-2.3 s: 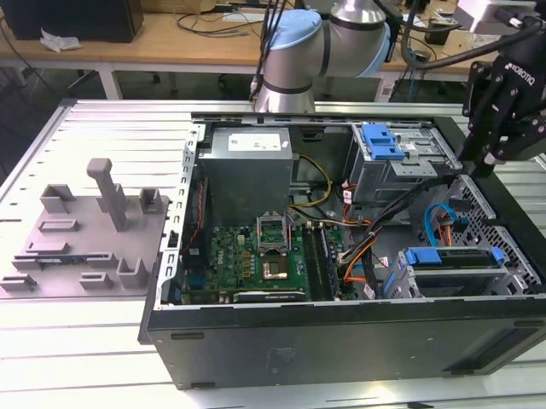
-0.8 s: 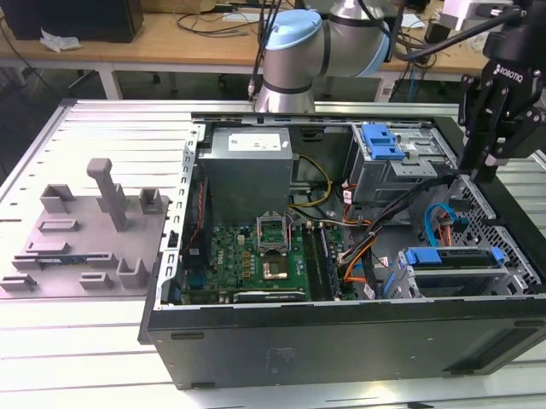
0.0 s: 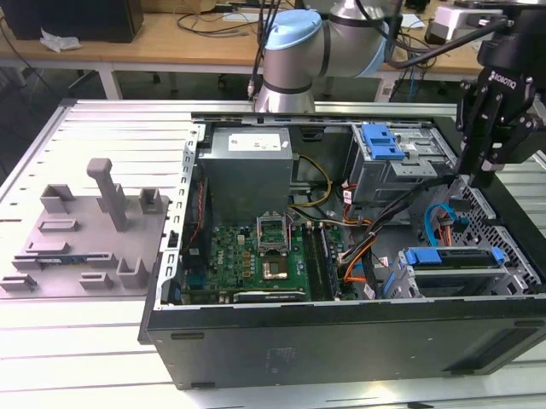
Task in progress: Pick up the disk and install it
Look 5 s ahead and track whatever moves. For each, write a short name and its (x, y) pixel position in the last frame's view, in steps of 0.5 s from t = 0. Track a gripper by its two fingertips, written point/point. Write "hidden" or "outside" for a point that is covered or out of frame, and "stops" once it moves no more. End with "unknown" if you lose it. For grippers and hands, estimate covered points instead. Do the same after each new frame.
gripper: (467, 170)/(479, 182) (466, 173)/(477, 185) (469, 176)/(481, 187) (467, 181)/(476, 192) (465, 184)/(474, 196) (463, 190)/(470, 201) (458, 191)/(465, 202) (459, 192)/(466, 202) (460, 196)/(465, 202) stops

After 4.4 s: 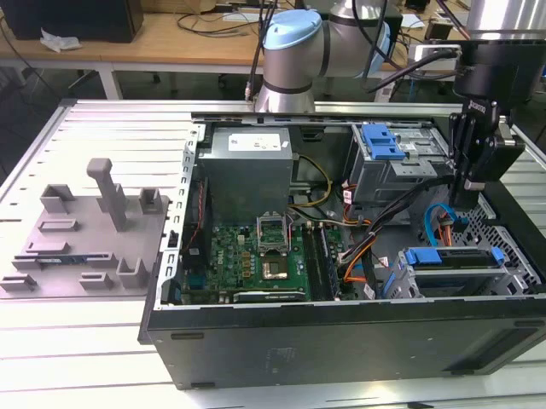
black SATA power connector: (460, 204) (460, 204) (460, 204) (460, 204) (460, 204) (461, 205) (462, 205) (464, 209) (467, 214) (471, 220) (474, 226)
gripper: (461, 196)/(466, 203) (460, 197)/(465, 203) (459, 195)/(464, 201) (458, 195)/(463, 201) (460, 197)/(462, 200) (460, 198)/(462, 200) (462, 197)/(464, 199) (467, 202)/(469, 204) (470, 208)/(472, 211) (476, 209)/(477, 212) (480, 217)/(482, 220)

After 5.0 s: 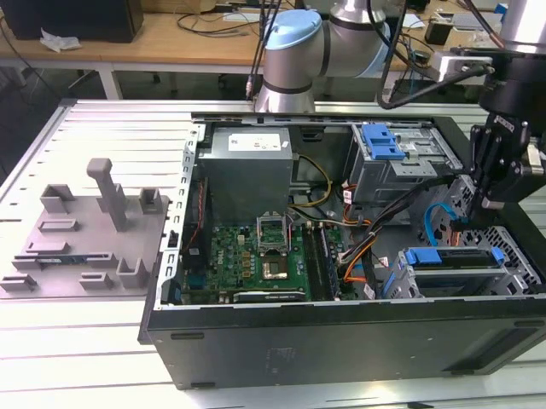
black SATA power connector: (474, 226) (475, 229) (475, 231) (475, 234) (475, 234) (475, 234) (475, 234) (472, 235) (470, 237) (472, 240) (474, 241)
gripper: (480, 217)/(482, 220) (481, 224)/(483, 228) (480, 223)/(482, 227) (481, 223)/(484, 226) (482, 223)/(484, 227) (482, 223)/(485, 227) (481, 223)/(483, 227) (478, 226)/(481, 229) (471, 225)/(474, 229) (478, 231)/(480, 235) (480, 231)/(483, 235)

